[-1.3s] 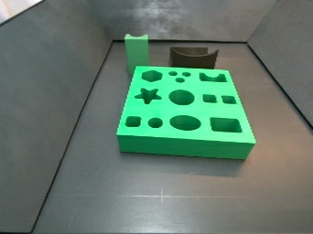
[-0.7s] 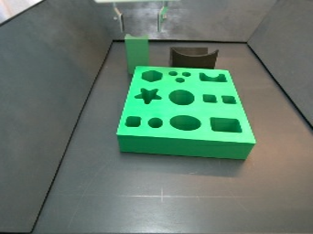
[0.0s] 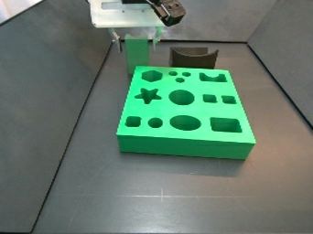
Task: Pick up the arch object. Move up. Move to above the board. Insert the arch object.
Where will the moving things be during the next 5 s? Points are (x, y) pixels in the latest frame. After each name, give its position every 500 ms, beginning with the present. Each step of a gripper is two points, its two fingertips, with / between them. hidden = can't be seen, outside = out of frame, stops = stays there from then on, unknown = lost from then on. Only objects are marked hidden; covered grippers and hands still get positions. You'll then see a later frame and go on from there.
green arch block: (137, 55) (139, 53) (140, 51) (140, 46) (131, 24) (121, 6) hidden hidden hidden hidden hidden
gripper: (153, 51)/(124, 52) (145, 51)/(132, 52) (148, 51)/(135, 51) (149, 43)/(136, 44) (142, 23)/(128, 23) outside outside outside outside outside outside

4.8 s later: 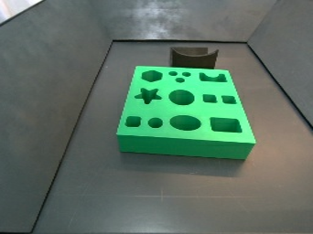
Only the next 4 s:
green arch block: hidden hidden (189, 0) (198, 16) (206, 35) (215, 51) (222, 53) (219, 56) (212, 60)
gripper: outside outside outside (211, 9)/(190, 8) (218, 35)/(199, 35) (228, 49)/(210, 50) (232, 52)/(214, 53) (231, 53)/(214, 55) (222, 58)/(205, 59)

